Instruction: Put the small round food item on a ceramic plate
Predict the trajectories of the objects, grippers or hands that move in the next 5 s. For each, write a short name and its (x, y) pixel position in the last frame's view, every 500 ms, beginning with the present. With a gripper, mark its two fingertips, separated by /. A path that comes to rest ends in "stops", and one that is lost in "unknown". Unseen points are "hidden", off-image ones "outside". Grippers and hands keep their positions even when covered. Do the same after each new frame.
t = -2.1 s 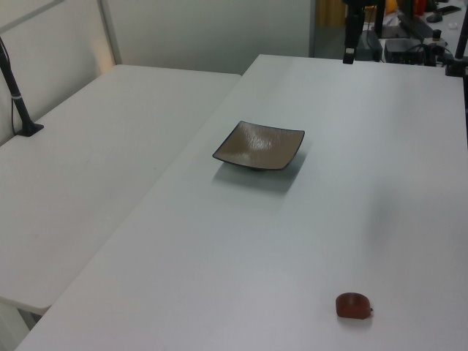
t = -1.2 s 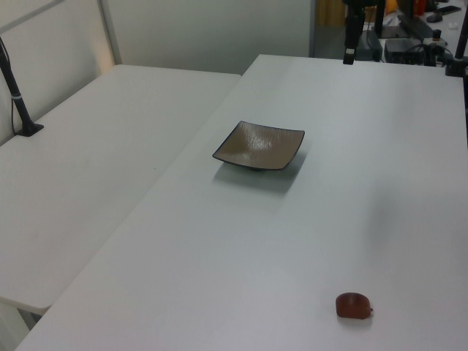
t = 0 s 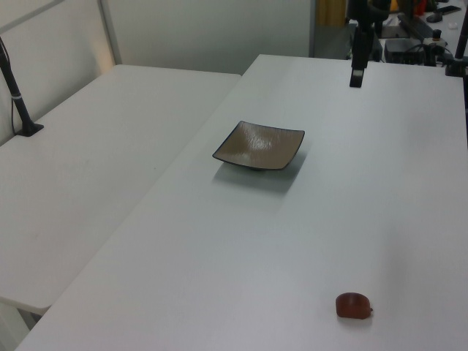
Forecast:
small round reddish-brown food item: (354, 306) (354, 306) (354, 306) (354, 306) (354, 306) (354, 306) (354, 305) (352, 301) (347, 262) (342, 174) (345, 117)
gripper: (360, 72)/(358, 88) (377, 120)/(380, 142) (375, 175)/(381, 200) (368, 229)/(376, 258) (371, 276)/(378, 310) (362, 291)/(366, 327) (362, 305)/(364, 330) (361, 315)/(362, 322) (355, 283)/(355, 291) (350, 186)/(349, 192) (353, 120)/(353, 124)

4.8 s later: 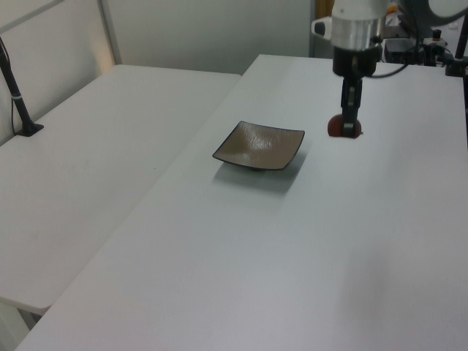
small round reddish-brown food item: (344, 127) (346, 98) (334, 75) (305, 80) (281, 99) (265, 129) (260, 144) (256, 152) stops
gripper: (351, 135)/(351, 140) (351, 104)/(351, 108) (339, 84)/(338, 87) (311, 81)/(310, 84) (282, 108)/(280, 110) (268, 135)/(266, 138) (261, 153)/(260, 157) (262, 157)/(260, 162) (264, 146)/(258, 161) (265, 103)/(261, 118) (322, 40)/(317, 51)

